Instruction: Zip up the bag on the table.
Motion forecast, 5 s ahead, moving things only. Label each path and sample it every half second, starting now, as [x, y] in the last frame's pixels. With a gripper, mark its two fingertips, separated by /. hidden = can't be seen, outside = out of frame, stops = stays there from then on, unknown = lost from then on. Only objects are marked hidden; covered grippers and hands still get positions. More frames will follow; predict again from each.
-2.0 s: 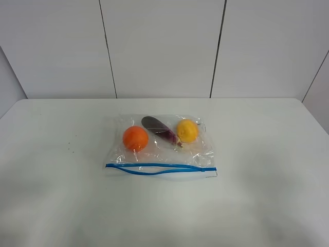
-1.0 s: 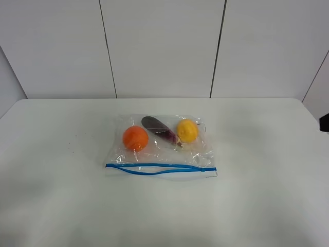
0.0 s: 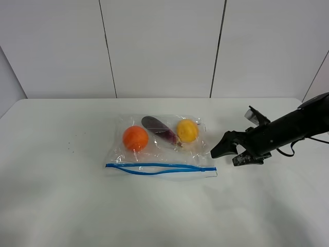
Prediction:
clear zip bag with blue zipper and produce: [161, 144] [161, 144] [161, 144] [161, 144] [161, 144] [160, 143] [159, 142] [159, 142] [158, 141] [157, 137] [158, 127]
right gripper: [211, 155]/[233, 163] [200, 155]/[217, 164] [197, 151]/[212, 161] [195, 152]/[208, 163] [193, 152]/[205, 162] [194, 155]/[203, 163] [196, 159]/[201, 164] [198, 163]/[200, 165] [198, 161]/[199, 164] [196, 154]/[197, 158] [196, 136]/[197, 140]

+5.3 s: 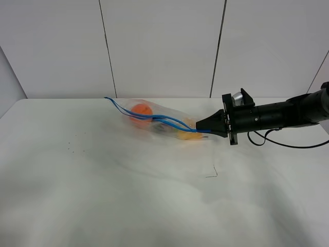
left gripper: outside outside outside outside outside outside [55, 113]/[39, 98] [115, 126]/[102, 100] [173, 138]/[163, 110] [190, 141]/[181, 115] [195, 138]/[187, 117]
right gripper: [196, 126]/[196, 130] [196, 125]/[196, 129] [196, 124]/[196, 128] [196, 123]/[196, 127] [196, 123]/[196, 127] [196, 122]/[196, 126] [196, 122]/[196, 126] [196, 121]/[196, 126] [196, 121]/[196, 126] [196, 120]/[196, 124] [196, 119]/[196, 122]

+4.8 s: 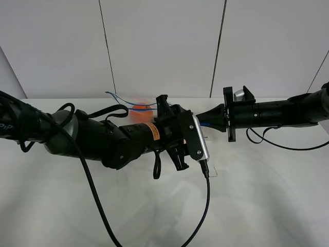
left gripper: [195, 140]/[186, 117] [196, 136]/[188, 116] [193, 127]/[190, 120] [192, 123]/[191, 121] [192, 122]/[191, 120] [189, 119]/[188, 116] [167, 112]/[166, 110] [140, 108]/[139, 105] [123, 106]/[121, 103] [105, 103]/[104, 101] [93, 106]/[87, 102]

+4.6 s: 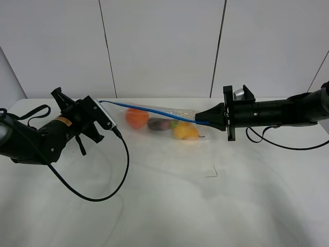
left gripper: [100, 103]/[99, 101] [90, 108]/[83, 103] [81, 113]/[67, 105] [82, 122]/[76, 129] [77, 134]/[49, 134] outside outside outside outside outside outside
right gripper: [195, 117]/[195, 121] [195, 117]/[195, 121] [195, 117]/[195, 121] [195, 117]/[195, 121] [195, 117]/[195, 121] [195, 117]/[195, 121] [195, 117]/[195, 121] [195, 117]/[195, 121] [195, 117]/[195, 121] [195, 117]/[195, 121] [193, 111]/[197, 128]

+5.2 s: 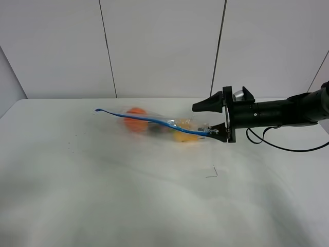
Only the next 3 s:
clear zip bag with blue zipper and produce: [157, 126] [154, 142] [152, 152] stops
right gripper: [193, 108]/[198, 131] [228, 118]/[249, 127] [254, 125]/[286, 125] [278, 163]/[310, 162] [309, 211]/[328, 210] [326, 208]/[328, 210] outside

